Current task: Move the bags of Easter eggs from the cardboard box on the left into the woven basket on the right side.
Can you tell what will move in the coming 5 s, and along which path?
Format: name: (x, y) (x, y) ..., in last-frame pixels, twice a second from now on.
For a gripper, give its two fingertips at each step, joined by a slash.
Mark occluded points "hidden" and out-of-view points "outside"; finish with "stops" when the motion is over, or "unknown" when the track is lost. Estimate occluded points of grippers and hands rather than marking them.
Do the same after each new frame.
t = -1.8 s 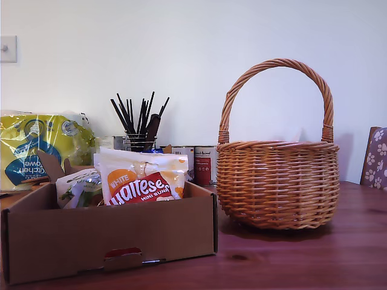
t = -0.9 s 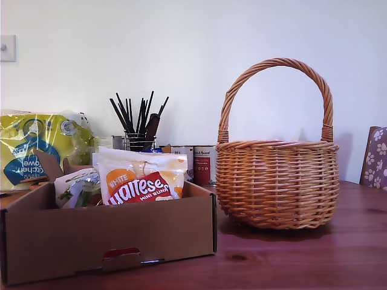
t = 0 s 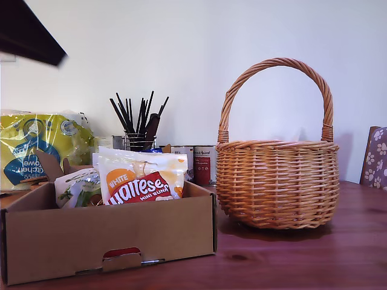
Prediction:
white and red Maltesers bag: (144, 202) (144, 202) (144, 202) (147, 196) (151, 197) (156, 180) (161, 122) (199, 54) (264, 74) (287, 109) (276, 113)
white and brown chocolate bag: (135, 198) (135, 198) (135, 198) (138, 193) (142, 192) (149, 176) (159, 123) (196, 55) (252, 68) (270, 103) (263, 109)
white and green Galaxy eggs bag: (96, 207) (96, 207) (96, 207) (96, 207) (97, 207) (99, 206) (101, 204) stops
cardboard box: (111, 221) (111, 221) (111, 221) (112, 222) (115, 222) (120, 221) (123, 221) stops
left gripper: (65, 57)/(59, 64) (106, 129)/(100, 132) (140, 175)/(127, 173) (149, 184)/(132, 182) (150, 195)/(140, 192) (153, 180)/(146, 177) (160, 123)/(153, 121) (195, 59)/(187, 59) (252, 75)/(243, 74) (273, 113)/(262, 112) (262, 115)/(253, 113)
right gripper: outside outside outside (384, 24)/(386, 30) (373, 27)/(378, 35) (365, 26)/(372, 36) (360, 23)/(367, 33) (360, 22)/(367, 33) outside outside outside

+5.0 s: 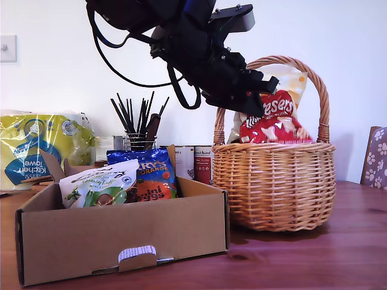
white and brown chocolate bag: (263, 109) (260, 152) (259, 178) stops
white and green Galaxy eggs bag: (102, 202) (102, 202) (102, 202) (102, 202) (102, 202) (102, 202) (107, 202) (113, 201) (110, 190) (99, 157) (152, 112)
blue Terry's mini eggs bag: (143, 187) (143, 187) (143, 187) (143, 187) (143, 187) (143, 187) (148, 188) (161, 186) (160, 181) (153, 184) (152, 184)
cardboard box: (123, 221) (123, 221) (123, 221) (123, 221) (123, 221) (123, 221) (126, 222) (141, 226) (155, 211) (138, 219) (134, 221)
left gripper: (262, 115)/(253, 113) (249, 95)/(242, 95) (217, 86)/(210, 87) (155, 93)/(150, 95) (94, 100)/(89, 102) (102, 153)/(97, 155) (113, 190)/(104, 188) (116, 193)/(108, 191) (111, 180)/(106, 179) (99, 146)/(94, 145) (148, 102)/(142, 102)

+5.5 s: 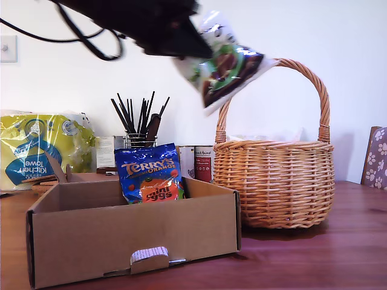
white and green Galaxy eggs bag: (221, 64) (264, 97) hidden hidden hidden hidden hidden hidden hidden hidden hidden
blue Terry's mini eggs bag: (152, 184) (152, 184) (152, 184) (152, 184) (152, 184) (152, 184) (152, 184) (152, 184) (152, 181) (153, 178) (156, 166)
left gripper: (212, 55)/(206, 56) (256, 89)/(250, 89) (273, 119)/(257, 118) (274, 121)/(256, 121) (231, 80)/(224, 83) (138, 96)/(133, 99) (114, 75)/(105, 79) (146, 99)/(122, 99) (156, 128)/(132, 128) (168, 155)/(145, 155) (183, 166)/(167, 161)

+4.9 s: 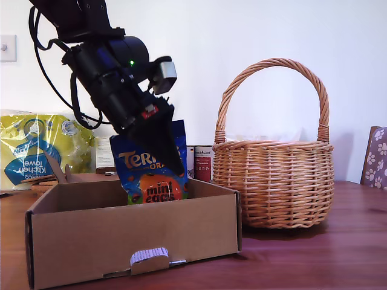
blue Terry's mini eggs bag: (154, 174) (164, 132) (174, 89) (184, 47) (252, 59) (265, 101) (260, 129) (261, 135) (270, 133) stops
left gripper: (182, 173)/(166, 169) (187, 135)/(174, 132) (192, 97)/(181, 96) (197, 59)/(189, 59) (268, 66)/(259, 67) (279, 115)/(269, 114) (271, 137)/(255, 136) (270, 127)/(245, 127) (240, 75)/(227, 79) (160, 67)/(155, 69) (42, 59)/(38, 62)

